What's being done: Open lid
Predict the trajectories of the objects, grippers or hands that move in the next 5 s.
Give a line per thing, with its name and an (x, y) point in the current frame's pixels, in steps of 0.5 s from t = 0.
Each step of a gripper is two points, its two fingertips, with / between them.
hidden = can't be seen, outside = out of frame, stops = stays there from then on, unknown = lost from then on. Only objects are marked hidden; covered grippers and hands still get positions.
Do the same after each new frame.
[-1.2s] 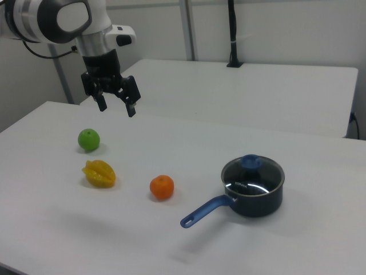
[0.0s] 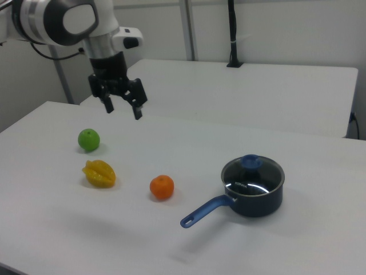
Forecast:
glass lid with blue knob: (253, 175) (253, 175) (253, 175) (253, 175) (253, 175) (253, 175) (253, 175) (253, 175) (244, 163) (236, 150) (216, 145)
gripper: (137, 117)/(111, 112) (185, 124)/(160, 117) (244, 149)/(217, 140) (266, 166)/(238, 157) (265, 167)/(238, 158) (263, 165)/(237, 156) (263, 168)/(237, 158) (263, 170)/(238, 160) (261, 170)/(242, 163) (260, 159)/(242, 153) (213, 128)/(198, 122)

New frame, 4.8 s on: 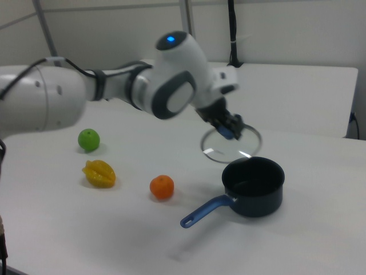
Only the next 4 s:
glass lid with blue knob: (231, 143) (195, 147) (158, 152) (146, 153) (151, 151) (151, 153) (152, 155) stops
gripper: (238, 137)/(221, 131) (182, 133)/(168, 128) (151, 146)/(138, 142) (149, 148)/(136, 144) (155, 147)/(143, 144) (158, 149)/(143, 146) (158, 135)/(140, 132) (148, 120)/(129, 116) (139, 120)/(115, 117)

